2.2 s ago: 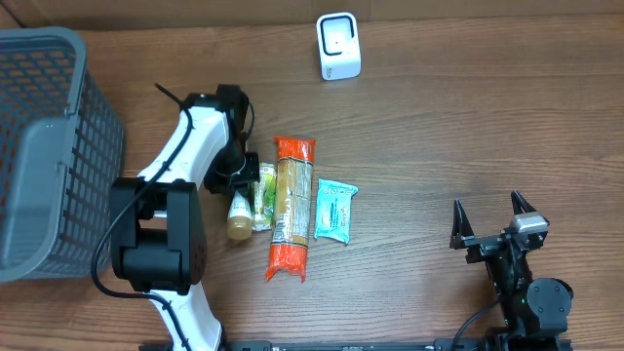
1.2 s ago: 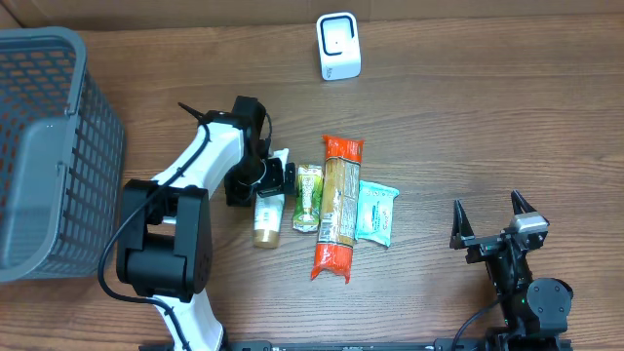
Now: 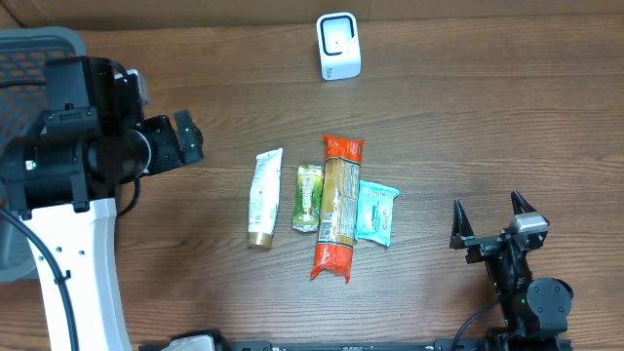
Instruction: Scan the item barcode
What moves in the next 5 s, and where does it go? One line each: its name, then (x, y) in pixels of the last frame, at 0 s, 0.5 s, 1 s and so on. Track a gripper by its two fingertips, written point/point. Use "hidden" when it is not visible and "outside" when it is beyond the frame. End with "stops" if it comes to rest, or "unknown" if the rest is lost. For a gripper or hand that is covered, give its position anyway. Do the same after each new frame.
robot's left gripper: (139, 158)/(197, 139) (133, 154)/(191, 136) (135, 154)/(192, 136) (130, 143)/(190, 133) (98, 149)/(157, 136) stops

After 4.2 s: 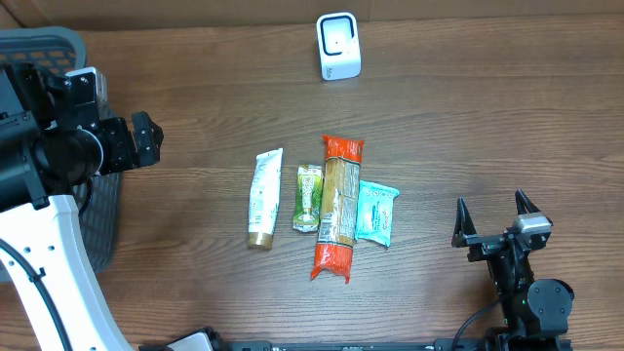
teal packet: (375, 213) (375, 213) (375, 213) (375, 213) (375, 213) (375, 213) (375, 213) (375, 213) (375, 213) (383, 208) (396, 200)
robot's right gripper: (460, 200)/(515, 192) (452, 204)/(505, 192) (450, 205)/(503, 191) (442, 185)/(492, 169) (426, 161)/(468, 154) (409, 165)/(443, 165) (382, 184)/(410, 182) (377, 206)/(399, 204) (376, 213)/(399, 210) (378, 211)/(396, 209) (388, 206)/(404, 204)

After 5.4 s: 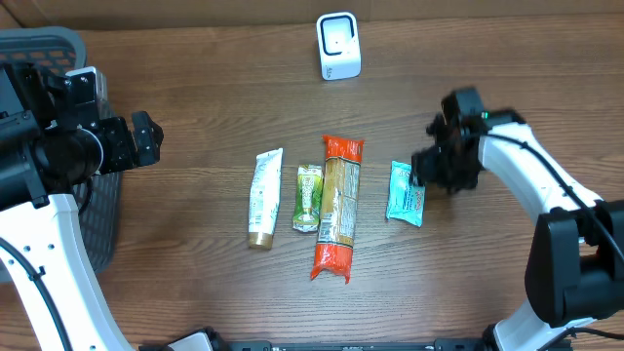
teal packet: (407, 193) (407, 194) (407, 195) (412, 194) (403, 189) (396, 182) (400, 191) (409, 192) (416, 189) stops
robot's right gripper: (410, 184)/(440, 185) (379, 178)/(410, 169) (381, 190)/(408, 177) (400, 195)/(416, 186) (403, 191)/(404, 190) (396, 154)/(398, 154) (390, 193)/(390, 193) (410, 188)/(420, 191) (434, 183)/(455, 189) (443, 150)/(465, 156) (456, 140)/(482, 144)

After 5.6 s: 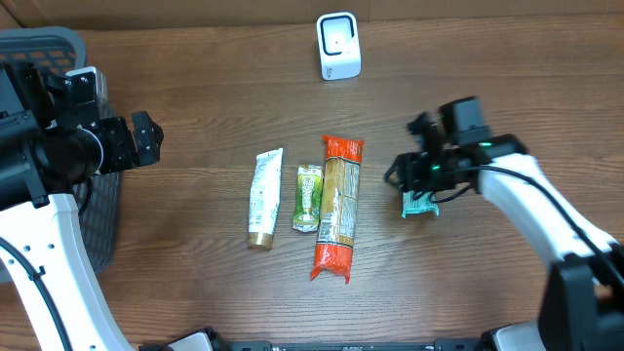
teal packet: (417, 188) (419, 188) (428, 174) (428, 174) (428, 174) (428, 174) (421, 177) (415, 180) (414, 178) (396, 169) (383, 162)
robot's right gripper: (386, 180)/(403, 179) (390, 209)/(410, 206) (415, 189)/(441, 192) (454, 179)/(480, 193) (449, 182)/(476, 195) (434, 170)/(455, 178) (432, 178)/(433, 178) (428, 184)/(429, 185) (432, 179)/(432, 179) (430, 161)/(430, 161) (394, 168)/(394, 168)

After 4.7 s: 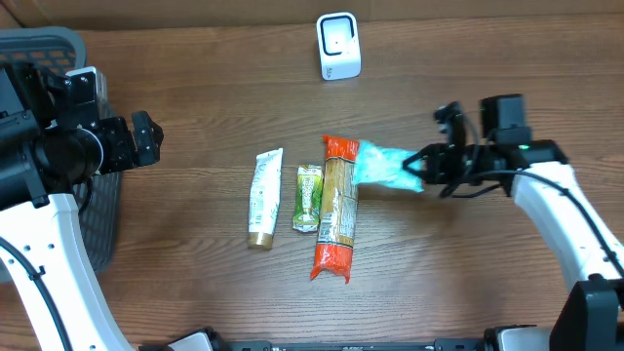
teal packet: (388, 166) (379, 159) (372, 151) (377, 134) (382, 117) (386, 106) hidden hidden (360, 20) (351, 21) (351, 22)
robot's right gripper: (402, 167)/(402, 167) (391, 168)/(391, 168) (389, 130)/(389, 130) (403, 94)/(403, 94) (401, 108)/(401, 108) (401, 106)/(401, 106) (401, 51)/(401, 51) outside (366, 19)/(366, 19) (354, 24)/(354, 24) (381, 31)/(381, 31)

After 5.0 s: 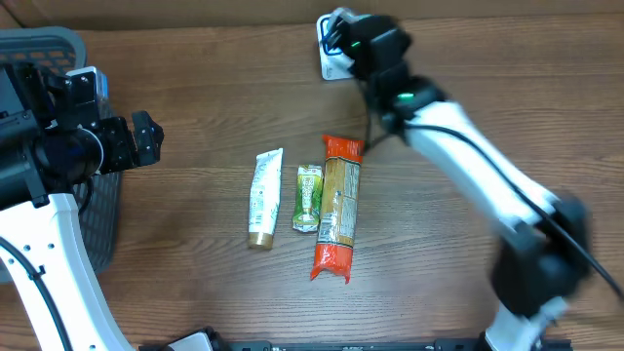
teal packet: (351, 22) (454, 65) (501, 128) (511, 152) (518, 160) (516, 159) (515, 158) hidden hidden (514, 158) (514, 158)
robot's right gripper: (381, 31)/(381, 31) (489, 88)/(489, 88) (516, 145)/(516, 145) (530, 165)/(530, 165) (535, 170)/(535, 170) (542, 162)/(542, 163) (526, 155)/(540, 176) (479, 138)/(498, 153) (398, 145)/(417, 147) (375, 143)/(406, 144) (335, 181)/(369, 180)

